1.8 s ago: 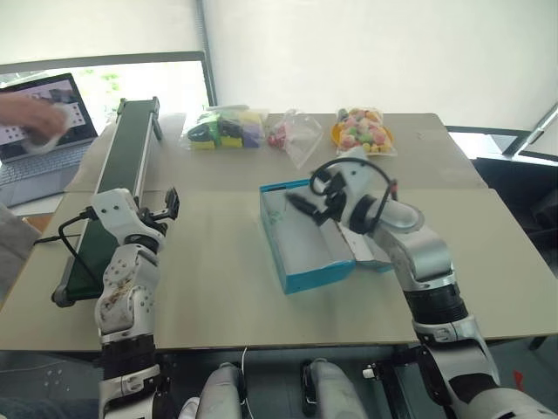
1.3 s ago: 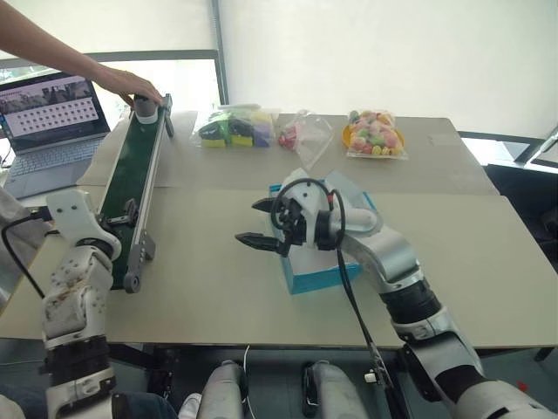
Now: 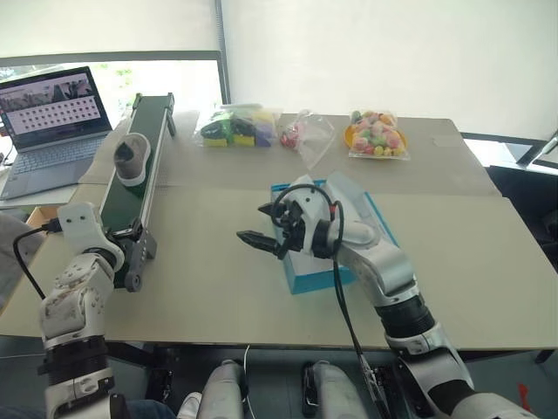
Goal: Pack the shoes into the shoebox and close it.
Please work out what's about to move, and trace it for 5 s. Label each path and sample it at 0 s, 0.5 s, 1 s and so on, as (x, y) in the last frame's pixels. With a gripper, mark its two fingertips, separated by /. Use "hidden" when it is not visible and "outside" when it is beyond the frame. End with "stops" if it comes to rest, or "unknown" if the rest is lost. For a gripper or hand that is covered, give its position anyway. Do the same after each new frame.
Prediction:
grey shoe with white sole: (133, 160) (123, 189) (125, 198) (208, 168) (247, 163) (254, 163) (275, 181) (299, 204) (324, 227) (320, 229) (317, 230)
left gripper: (138, 219)/(98, 218) (138, 221)/(98, 219) (138, 217)/(109, 216) (216, 192)/(194, 194) (252, 192)/(230, 191) (260, 194)/(237, 192) (267, 217)/(245, 207) (276, 246)/(254, 226) (284, 274)/(262, 245) (260, 238)/(232, 217) (209, 209)/(175, 201)
right gripper: (236, 233)/(257, 209) (236, 233)/(257, 209) (235, 226)/(258, 202) (254, 177)/(269, 184) (255, 163)/(266, 176) (259, 166)/(265, 174) (278, 183)/(282, 189) (300, 203)/(304, 207) (323, 223)/(326, 226) (316, 208)/(325, 205) (288, 208)/(303, 191)

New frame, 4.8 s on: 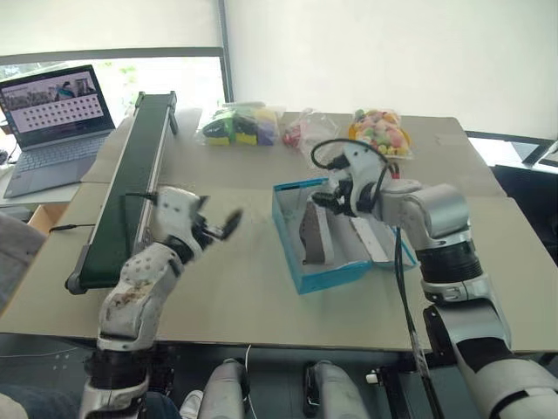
grey shoe with white sole: hidden hidden (139, 84) (151, 103) (148, 124) (143, 146) (134, 174) (131, 193) (176, 182) (262, 160) (270, 162)
left gripper: (242, 209)/(208, 196) (160, 208)/(124, 208) (160, 212)/(120, 211) (157, 214)/(117, 213) (153, 217)/(112, 216) (149, 218)/(109, 217) (147, 219)/(109, 217) (147, 217)/(114, 216) (183, 208)/(159, 209) (260, 197)/(239, 198) (269, 203)/(248, 200)
right gripper: (311, 196)/(324, 189) (252, 225)/(272, 196) (252, 245)/(271, 213) (253, 243)/(273, 213) (253, 242)/(274, 213) (252, 241)/(274, 213) (251, 240)/(273, 212) (253, 239)/(275, 212) (262, 211)/(281, 201) (278, 156)/(288, 178) (270, 148)/(276, 160)

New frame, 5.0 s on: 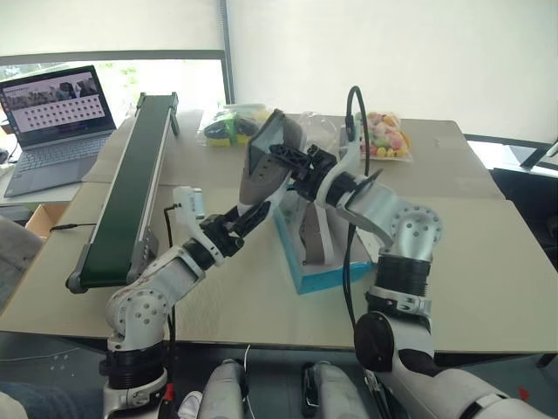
grey shoe with white sole: (270, 162) (273, 165) (310, 212) (304, 233) (311, 222) (310, 201) (304, 211) (290, 208) (294, 214) (293, 225) (299, 226)
blue shoebox with hinged lid: (331, 233) (331, 233) (330, 233) (332, 232) (337, 227) (336, 227) (332, 227) (327, 228) (325, 228) stops
left gripper: (269, 203)/(248, 200) (278, 220)/(248, 216) (277, 232)/(250, 224) (278, 234)/(251, 226) (278, 236)/(251, 229) (280, 235)/(253, 227) (280, 235)/(252, 227) (278, 238)/(251, 232) (279, 239)/(252, 232) stops
right gripper: (270, 148)/(276, 160) (277, 148)/(282, 159) (308, 196)/(312, 200) (296, 222)/(301, 219) (302, 202)/(306, 204) (308, 185)/(312, 188) (298, 201)/(303, 203) (283, 199)/(288, 200) (291, 203)/(296, 201) (284, 217)/(289, 213) (288, 206)/(293, 204)

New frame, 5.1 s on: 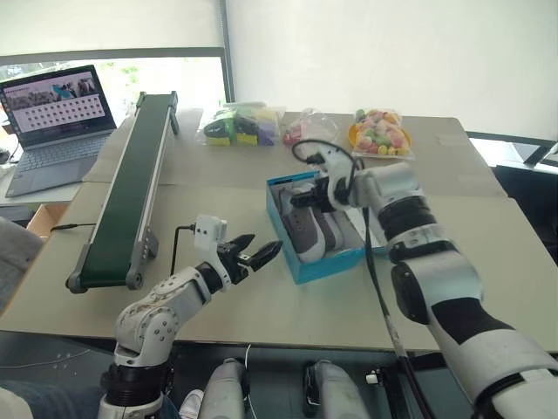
grey shoe with white sole: (302, 225) (309, 215) (300, 229) (297, 229) (302, 229) (300, 229) (302, 229) (304, 229) (305, 228) (302, 227) (300, 226)
blue shoebox with hinged lid: (325, 224) (325, 224) (324, 225) (323, 224) (328, 224) (327, 224) (329, 224) (331, 224) (330, 222) (328, 215) (326, 209)
left gripper: (282, 242)/(255, 235) (285, 239)/(259, 231) (285, 239)/(258, 231) (281, 240)/(255, 233) (282, 241)/(256, 233) (289, 244)/(263, 231) (291, 243)/(266, 231) stops
right gripper: (290, 201)/(295, 200) (310, 193)/(315, 196) (288, 210)/(297, 206) (281, 204)/(297, 194) (314, 195)/(332, 191) (395, 235)/(425, 232) (394, 241)/(415, 238) (392, 248)/(405, 243) (391, 244)/(403, 237) (400, 203)/(410, 202) (408, 161)/(417, 167)

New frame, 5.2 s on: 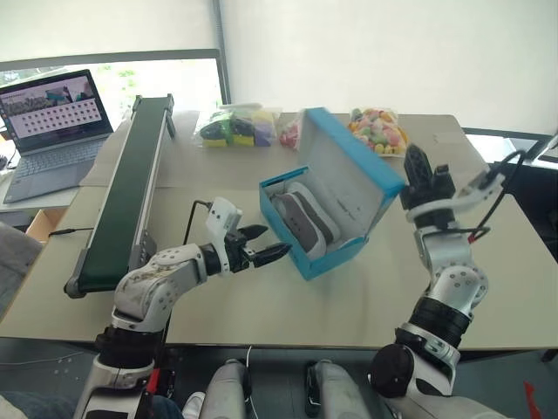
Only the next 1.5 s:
blue shoebox with hinged lid: (325, 206) (312, 222) stops
left gripper: (292, 245)/(268, 228) (292, 247)/(268, 229) (286, 245)/(260, 229) (279, 240)/(252, 226)
right gripper: (412, 145)/(420, 154) (304, 189)/(306, 182) (291, 219)/(286, 203) (296, 212)/(292, 196)

